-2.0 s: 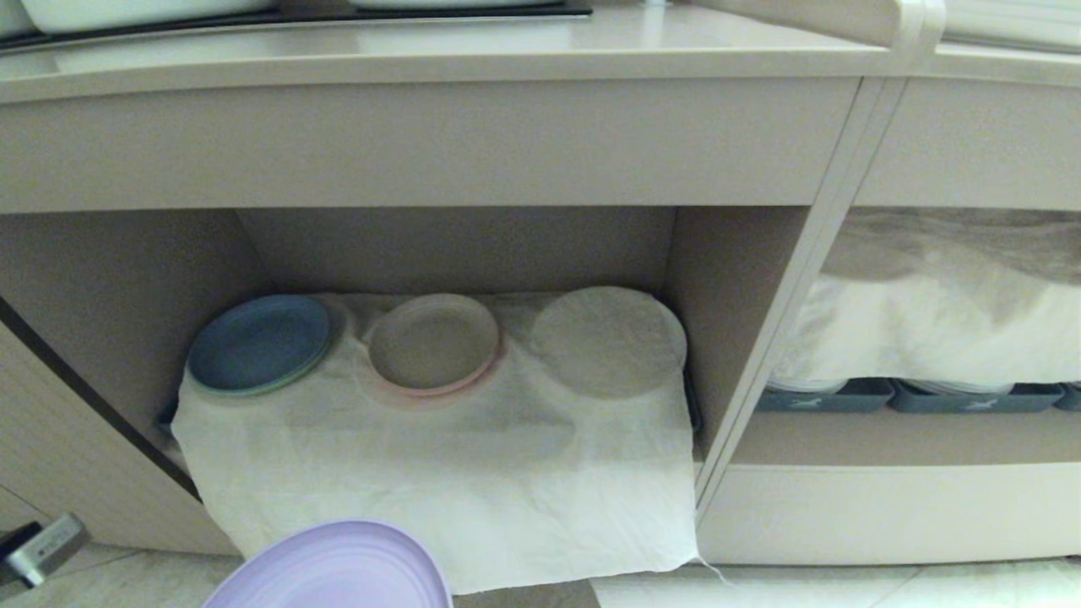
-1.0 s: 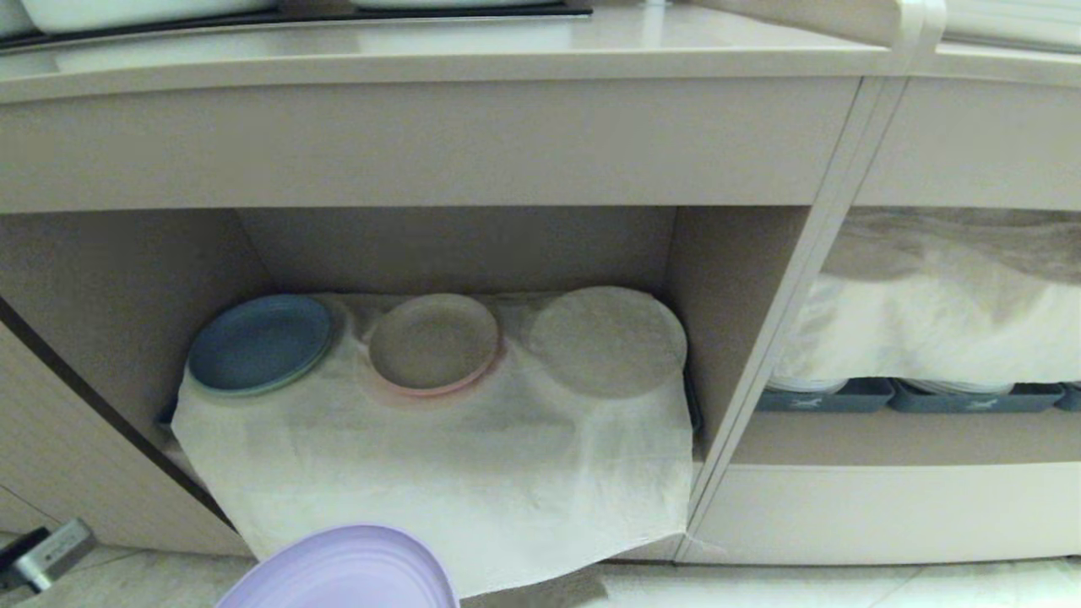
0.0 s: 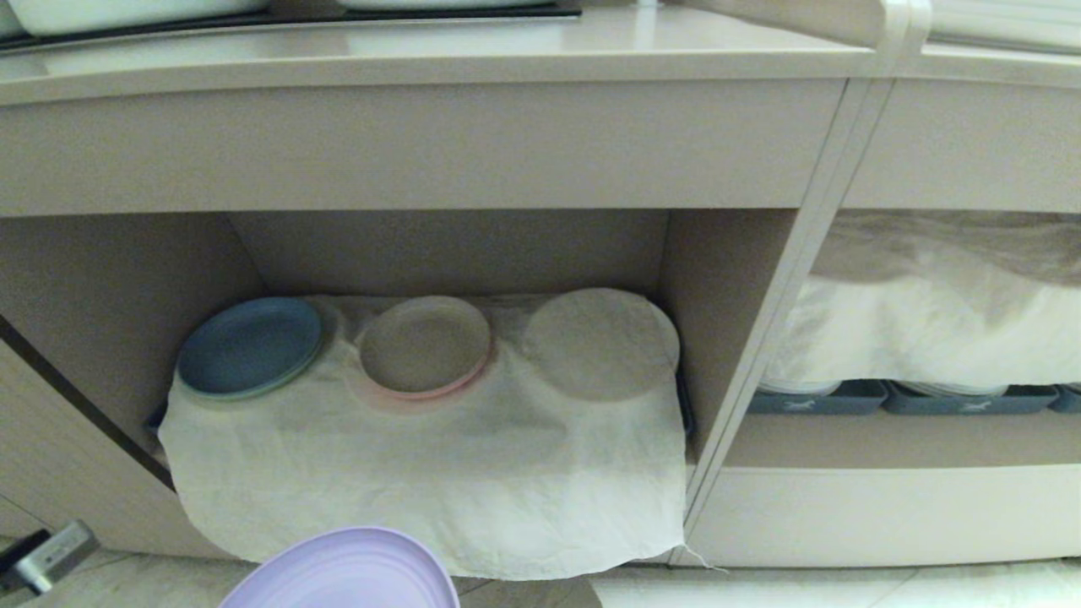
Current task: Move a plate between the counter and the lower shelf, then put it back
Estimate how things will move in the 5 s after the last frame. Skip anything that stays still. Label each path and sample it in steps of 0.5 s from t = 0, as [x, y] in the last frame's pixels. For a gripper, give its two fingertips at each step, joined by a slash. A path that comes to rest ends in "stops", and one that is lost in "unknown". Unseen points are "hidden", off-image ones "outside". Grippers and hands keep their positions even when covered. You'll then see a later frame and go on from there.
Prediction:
purple plate: [336, 605] [338, 606] [338, 606] [335, 600] [347, 570] [360, 538] [384, 507] [410, 477] [436, 446] [452, 414] [461, 388]
robot's left gripper: outside outside outside outside [225, 588]/[230, 586] [251, 578]/[256, 576] [282, 548]/[286, 547] [321, 507]/[325, 506] [354, 461]/[358, 459] [376, 439]/[380, 437] [392, 414]/[395, 412]

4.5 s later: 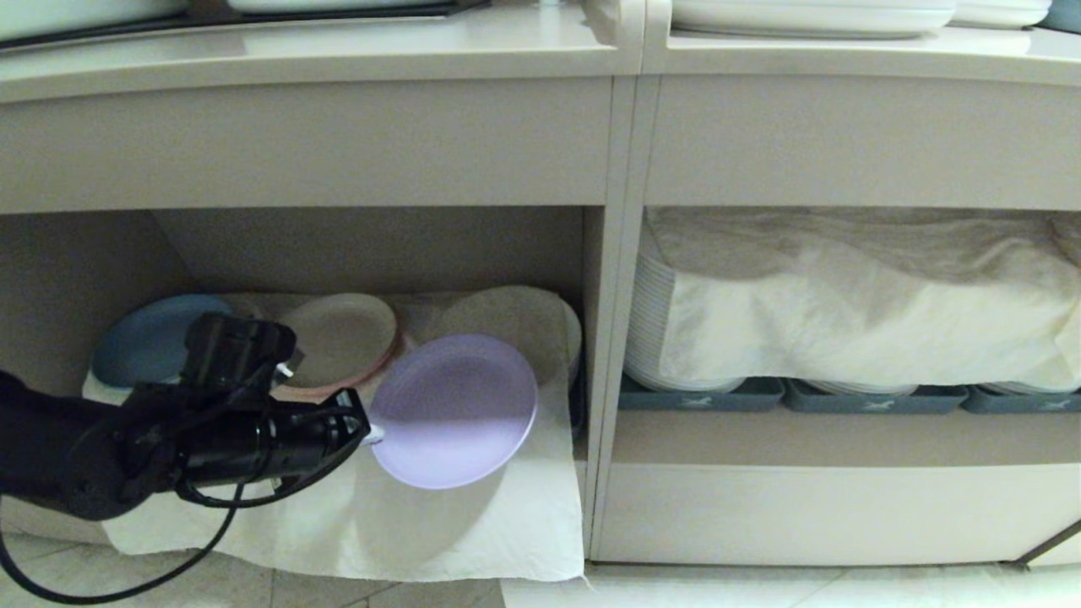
purple plate: [453, 412] [461, 387] [470, 361] [474, 348] [475, 340] [478, 340] [486, 342] [491, 341] stops
robot's left gripper: [378, 438]/[381, 436] [393, 413]/[396, 410] [403, 390]/[406, 388] [409, 384]/[412, 381] [413, 370]/[415, 368] [413, 374]/[416, 372] [425, 375]/[427, 372] [427, 373]/[430, 370] stops

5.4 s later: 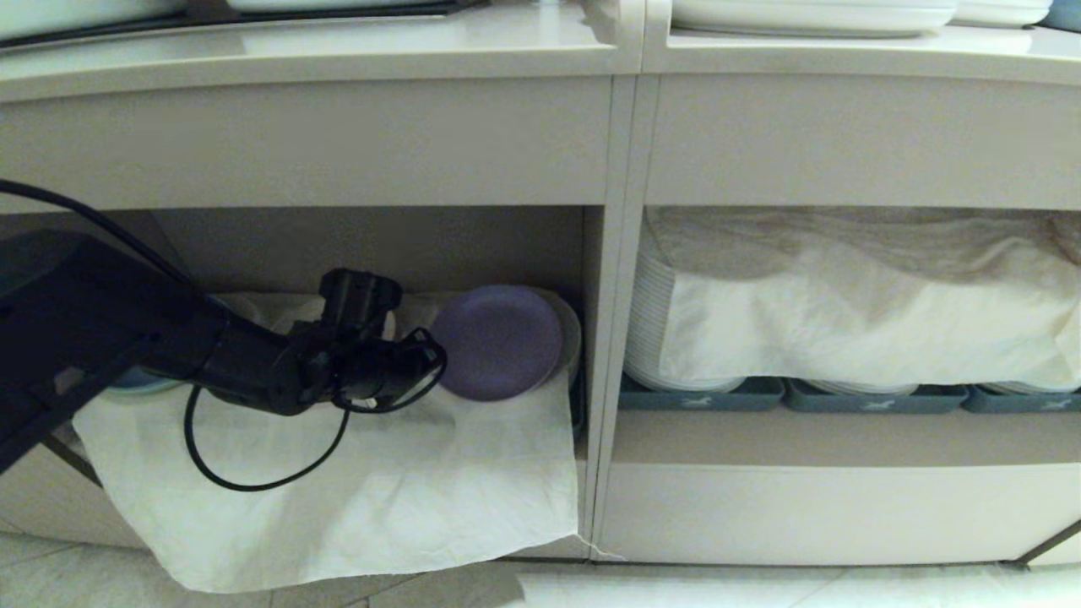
robot's left gripper: [435, 371]/[437, 369] [420, 383]/[451, 357] [405, 393]/[451, 354] [389, 404]/[441, 359] [371, 409]/[424, 363] [367, 416]/[370, 413] [342, 434]/[344, 433] [296, 456]/[298, 455] [229, 508]/[232, 508] outside outside

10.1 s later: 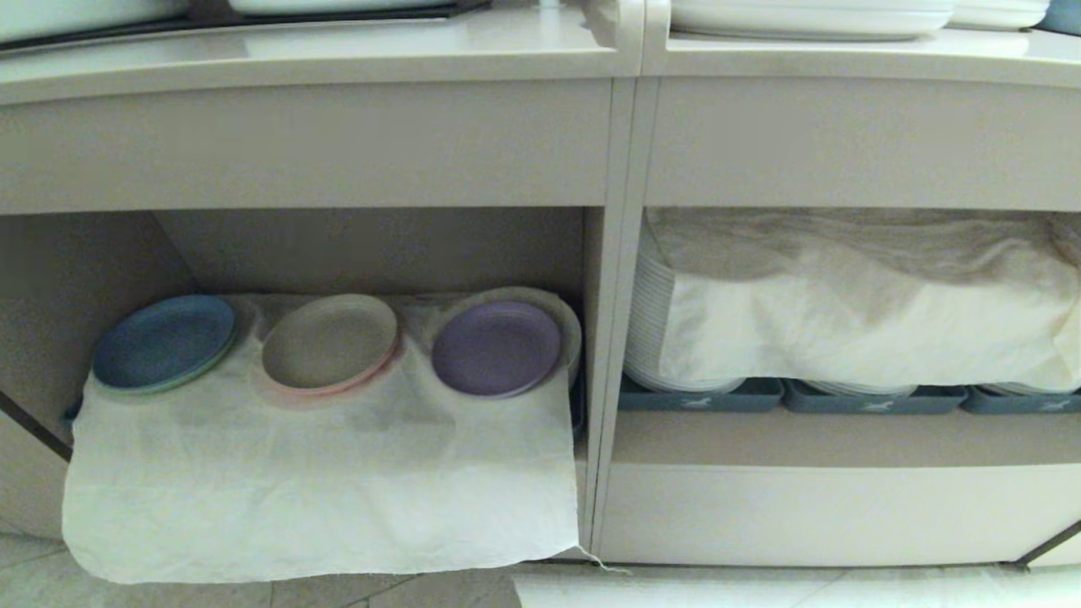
robot's left gripper: outside outside outside outside outside outside outside [87, 555]/[90, 556] [151, 555]/[154, 556] [189, 526]/[191, 525] [254, 490]/[256, 490]

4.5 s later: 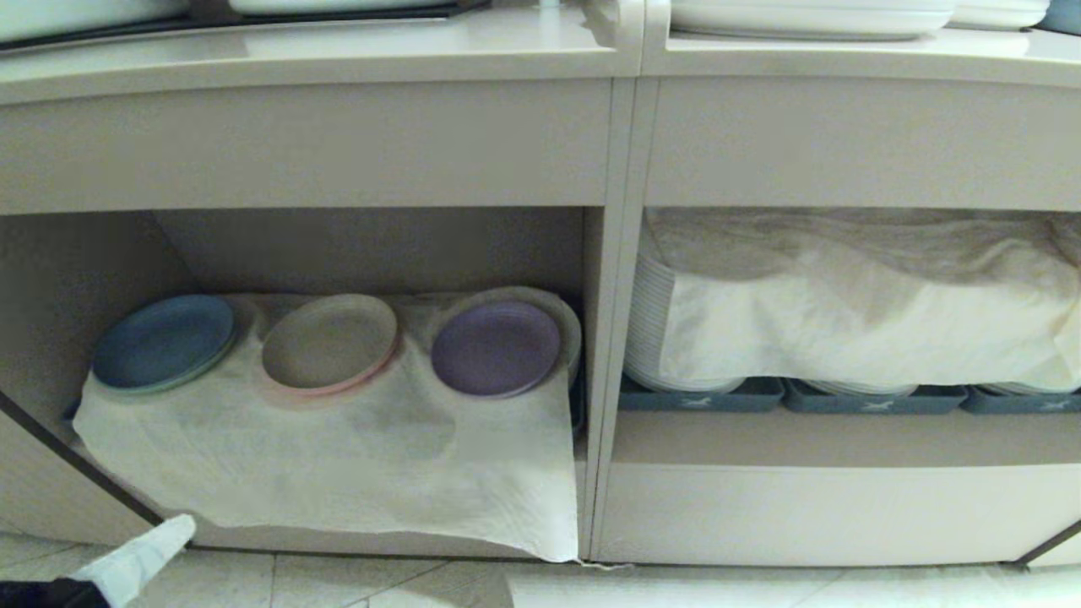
robot's left gripper: [192, 524]/[194, 523] [258, 487]/[261, 487] [314, 430]/[316, 429] [374, 421]/[376, 420] [395, 407]/[397, 407] [406, 418]/[408, 418] [427, 413]/[429, 413] [433, 401]/[435, 400] [430, 396]/[445, 392] [419, 392]/[466, 378] [416, 390]/[474, 372]

